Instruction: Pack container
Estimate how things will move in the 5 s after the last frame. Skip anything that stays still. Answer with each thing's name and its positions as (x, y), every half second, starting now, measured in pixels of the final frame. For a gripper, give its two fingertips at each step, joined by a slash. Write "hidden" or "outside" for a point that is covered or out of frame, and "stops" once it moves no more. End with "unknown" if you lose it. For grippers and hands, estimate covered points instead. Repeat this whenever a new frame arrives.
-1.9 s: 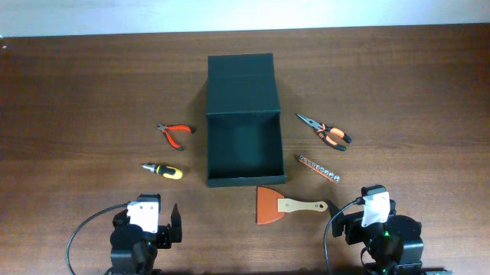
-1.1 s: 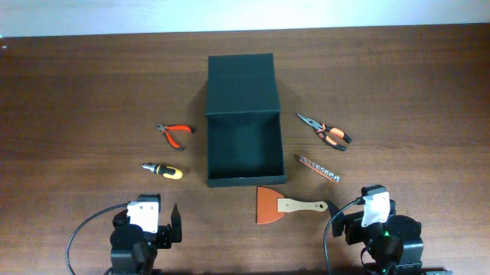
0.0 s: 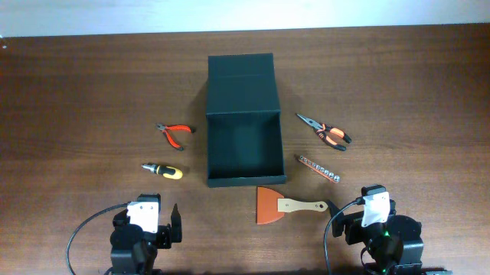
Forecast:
robot's right gripper: (330, 203)/(366, 194) (330, 203)/(366, 194) (331, 203)/(366, 194) (334, 191)/(372, 182) (340, 152)/(380, 144) (331, 117)/(369, 112) (322, 138)/(354, 131) (322, 147)/(351, 134) (315, 141)/(341, 127) (313, 148)/(337, 137) (315, 149)/(333, 141)

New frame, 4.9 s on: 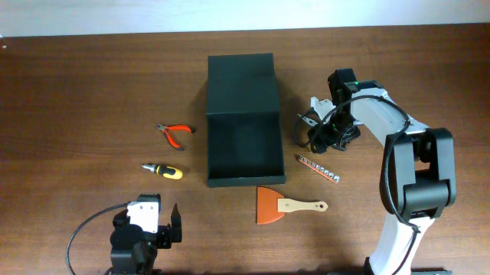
orange and black needle-nose pliers: (326, 132) (325, 132) (327, 128) (330, 119) (301, 117) (248, 138) (236, 151) (240, 151) (244, 151) stops
robot's right gripper: (314, 150)/(334, 141) (322, 146)/(328, 143) (325, 145)/(326, 145) (327, 127)/(328, 127) (309, 121)/(309, 121) (250, 155)/(250, 155) (246, 170)/(246, 169) (246, 163)/(246, 163) (245, 160)/(247, 159) (235, 164)/(255, 150) (278, 156)/(301, 131)

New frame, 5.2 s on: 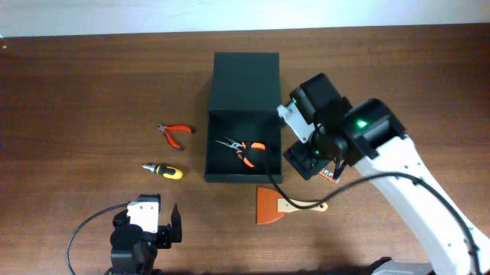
orange rail of metal sockets: (318, 169) (318, 169) (318, 169) (318, 169) (318, 170) (318, 170) (318, 160) (291, 148) (260, 140) (248, 147) (248, 151)
robot's right gripper: (296, 164)/(321, 142) (308, 176)/(339, 159) (309, 178)/(338, 162) (310, 181)/(331, 169) (316, 177)/(324, 172) (319, 175)/(320, 174) (320, 167)/(321, 167) (311, 134)/(311, 134) (255, 145)/(256, 145) (251, 153)/(252, 153) (244, 163)/(259, 147)

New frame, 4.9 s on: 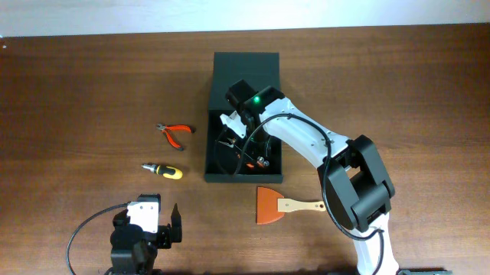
robot's right gripper: (245, 162)/(258, 147) (249, 162)/(269, 140) (289, 194)/(314, 162) (305, 215)/(327, 184) (287, 213)/(311, 187) (289, 224)/(313, 199) (286, 220)/(308, 196) (285, 220)/(308, 199) (279, 211)/(307, 195) (287, 219)/(317, 202) (288, 218)/(318, 202)

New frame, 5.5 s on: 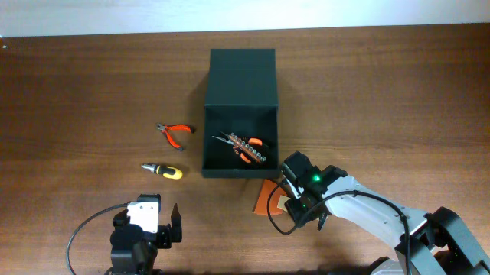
dark green box with open lid: (240, 115) (241, 110) (241, 110) (241, 110) (241, 110) (241, 110) (241, 110) (243, 112) (246, 115) (248, 120) (248, 121)
orange scraper with wooden handle: (285, 204) (292, 197) (292, 197) (284, 202) (282, 208) (271, 163) (251, 132) (249, 138) (246, 148) (242, 153) (241, 154)
robot's right gripper: (297, 217)/(313, 209) (303, 216)/(306, 215) (303, 216)/(305, 215) (293, 223)/(295, 222) (291, 232)/(292, 231) (280, 185)/(281, 184) (261, 138)/(263, 137) (268, 153)/(269, 151) (257, 165)/(263, 157) (248, 168)/(269, 140) (280, 175)/(309, 137)

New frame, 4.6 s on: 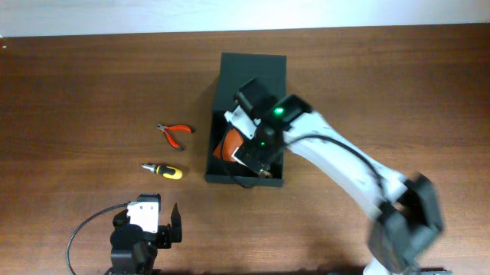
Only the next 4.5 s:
robot's left gripper: (136, 206)/(175, 206) (136, 206)/(175, 206) (136, 206)/(175, 206) (136, 206)/(175, 206) (135, 205)/(175, 206) (122, 162)/(166, 158) (139, 167)/(162, 135) (159, 178)/(171, 146) (169, 184)/(179, 156) (175, 175)/(178, 166)
robot's right gripper: (246, 161)/(268, 133) (294, 189)/(325, 150) (314, 219)/(347, 187) stops

